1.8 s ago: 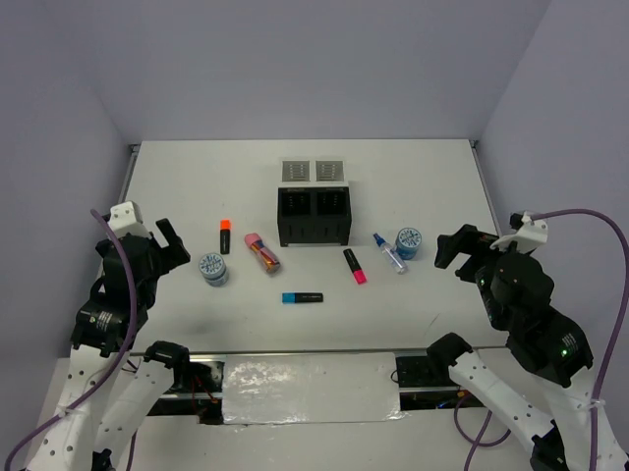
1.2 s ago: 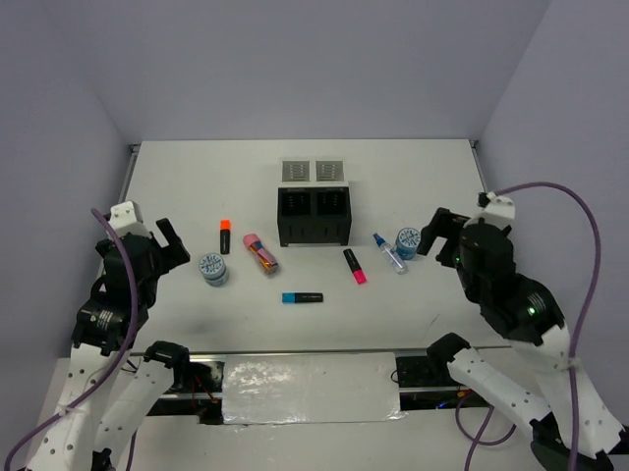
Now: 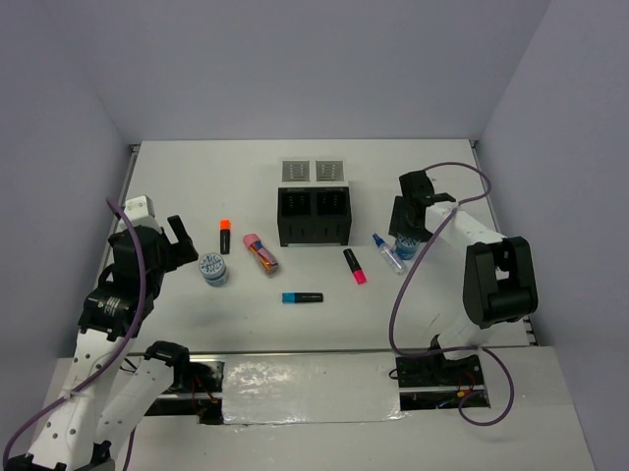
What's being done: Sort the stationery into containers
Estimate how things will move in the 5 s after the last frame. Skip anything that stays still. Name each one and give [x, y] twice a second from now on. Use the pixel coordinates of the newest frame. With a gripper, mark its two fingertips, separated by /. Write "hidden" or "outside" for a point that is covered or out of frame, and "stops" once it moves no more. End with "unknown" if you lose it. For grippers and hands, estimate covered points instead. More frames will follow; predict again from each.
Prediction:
blue round tub with patterned lid: [407, 244] [416, 236] [416, 235] [413, 220] [364, 187] [325, 167] [331, 168] [333, 169] [331, 176] [329, 182] [329, 182]
robot's left gripper: [152, 249]/[190, 237] [153, 249]/[191, 237] [155, 249]/[193, 238] [155, 249]/[193, 238] [155, 248]/[193, 238] [157, 248]/[194, 237] [157, 246]/[195, 236] [157, 246]/[195, 236] [158, 246]/[195, 236] [127, 259]/[163, 238] [100, 272]/[133, 243]
robot's right gripper: [398, 235]/[422, 240] [407, 225]/[431, 231] [408, 226]/[432, 231] [404, 203]/[429, 208] [332, 139]/[356, 139] [318, 158]/[341, 154] [323, 158]/[346, 153] [323, 161]/[346, 156] [317, 149]/[348, 144] [252, 223]/[282, 206] [187, 272]/[210, 246]

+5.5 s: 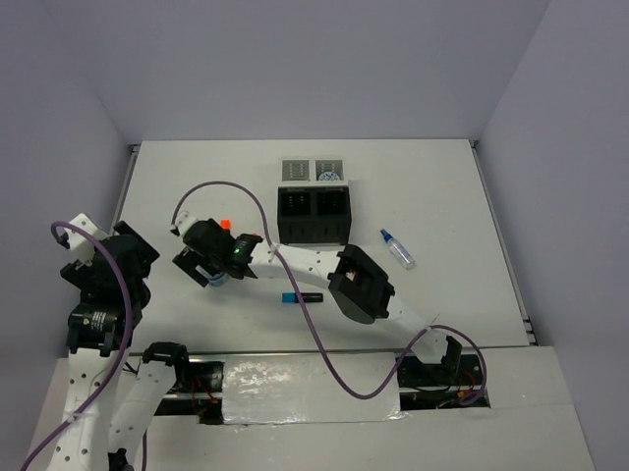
blue round tub with patterned lid: [213, 269] hidden hidden hidden hidden [330, 167] stops
robot's left gripper: [102, 271]/[136, 242] [104, 269]/[138, 241] [109, 263]/[144, 237] [122, 257]/[158, 236] [122, 255]/[159, 234] [123, 254]/[159, 234] [124, 254]/[160, 234] [124, 254]/[161, 234] [128, 254]/[164, 234] [147, 252]/[184, 237] [151, 250]/[188, 236]
robot's right gripper: [199, 272]/[221, 247] [213, 281]/[229, 262] [286, 129]/[312, 123] [313, 164]/[336, 158] [316, 165]/[339, 160] [319, 170]/[342, 165] [315, 170]/[346, 163] [330, 181]/[362, 175] [370, 225]/[403, 223] [388, 246]/[420, 248] [397, 257]/[408, 258]

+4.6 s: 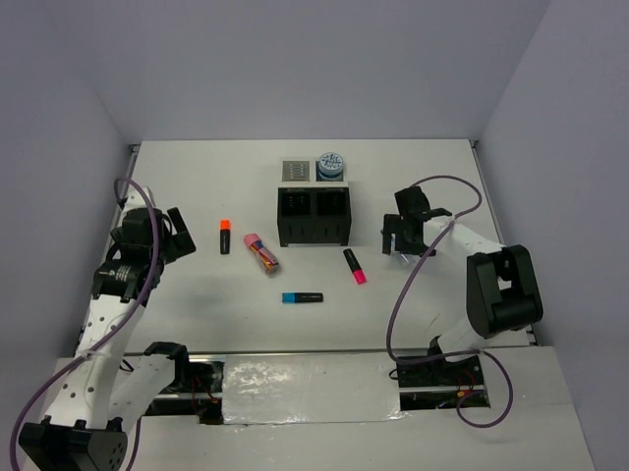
clear bottle with blue cap: [398, 249] [398, 249] [344, 225] [314, 244] [310, 247] [304, 238] [292, 183] [287, 154] [295, 152] hidden [294, 177]
robot's left gripper: [149, 251]/[185, 237] [152, 249]/[189, 236] [245, 209]/[263, 215] [304, 225]/[318, 239] [306, 227]/[315, 233] [304, 224]/[312, 228] [282, 162]/[293, 163] [274, 134]/[284, 135] [288, 137]/[298, 138] [283, 153]/[307, 154] [264, 141]/[296, 138]
robot's right gripper: [390, 252]/[420, 254] [397, 257]/[409, 257] [343, 236]/[352, 233] [308, 261]/[313, 255] [305, 266]/[309, 259] [303, 262]/[318, 245] [337, 247]/[364, 242] [339, 256]/[366, 247] [334, 261]/[359, 250] stops

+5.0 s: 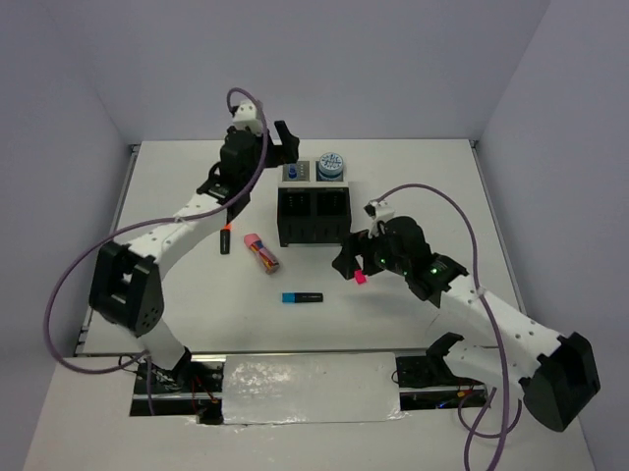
pink-capped tube of coloured pens: [261, 253] [261, 253] [261, 253] hidden hidden [267, 240] [267, 243] [263, 241] [273, 214] [300, 186] [297, 192]
robot's left gripper: [264, 141]/[296, 138] [182, 217]/[217, 200] [145, 254]/[184, 242] [145, 256]/[184, 244] [151, 252]/[189, 240] [209, 232]/[235, 223] [243, 233]/[262, 225] [263, 233]/[271, 228] [259, 201]/[273, 199] [290, 166]/[307, 169] [287, 169]/[304, 172]
robot's right gripper: [333, 262]/[360, 253] [279, 267]/[307, 249] [262, 268]/[287, 250] [259, 269]/[276, 256] [262, 279]/[277, 267] [265, 264]/[284, 251] [265, 268]/[283, 255] [258, 268]/[275, 253] [317, 246]/[347, 234] [349, 249]/[380, 239] [348, 253]/[379, 243]

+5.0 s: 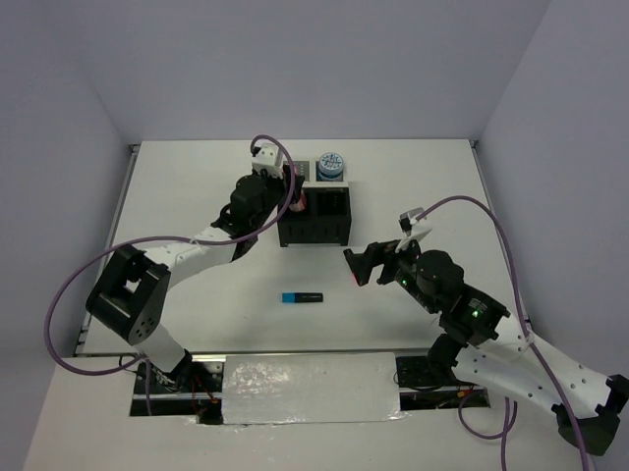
pink-capped tube of coloured pens: [297, 192] [299, 202] [299, 209] [299, 210] [299, 210] [299, 210] [299, 210] [299, 210] hidden hidden [299, 210]
black highlighter with pink cap: [355, 266] [355, 266] [355, 266] [357, 264] [361, 270] [334, 261] [324, 258] [328, 242] [333, 194] hidden hidden
robot's left gripper: [286, 172]/[303, 175] [280, 173]/[311, 179] [238, 163]/[274, 157] [198, 215]/[236, 210] [201, 224]/[238, 221] [289, 233]/[312, 232] [315, 235]/[331, 235] [328, 220]/[331, 221] [337, 173]/[341, 174] [318, 172]/[347, 180] [209, 153]/[242, 138]
robot's right gripper: [347, 253]/[378, 243] [342, 255]/[373, 245] [346, 266]/[376, 261] [352, 269]/[363, 267] [358, 274]/[368, 273] [326, 264]/[335, 261] [320, 263]/[328, 259] [323, 263]/[350, 253] [355, 256]/[383, 252] [353, 259]/[382, 254] [345, 264]/[374, 257]

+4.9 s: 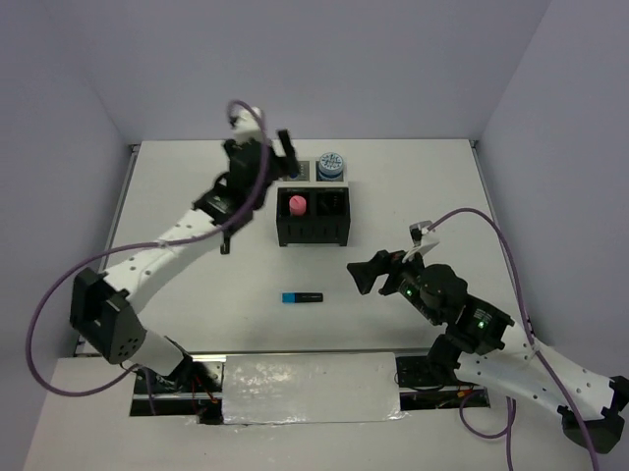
black highlighter with orange cap: [225, 236] [225, 236] [225, 236] [230, 239] [252, 237] [273, 240] [283, 240] [328, 200] hidden [336, 213] [337, 212]
robot's left gripper: [255, 155]/[291, 149] [200, 237]/[229, 227] [211, 250]/[233, 244] [219, 255]/[228, 253] [251, 253]/[259, 253] [270, 256]/[277, 258] [264, 257]/[287, 267] [249, 263]/[278, 265] [251, 269]/[281, 271] [257, 279]/[286, 282] [269, 287]/[299, 295]
robot's right gripper: [348, 263]/[377, 256] [335, 271]/[364, 263] [330, 275]/[358, 266] [323, 271]/[351, 261] [301, 237]/[326, 234] [266, 239]/[287, 235] [272, 228]/[278, 226] [331, 186]/[337, 185] [327, 181]/[334, 179] [320, 191]/[353, 184] [331, 216]/[362, 204]

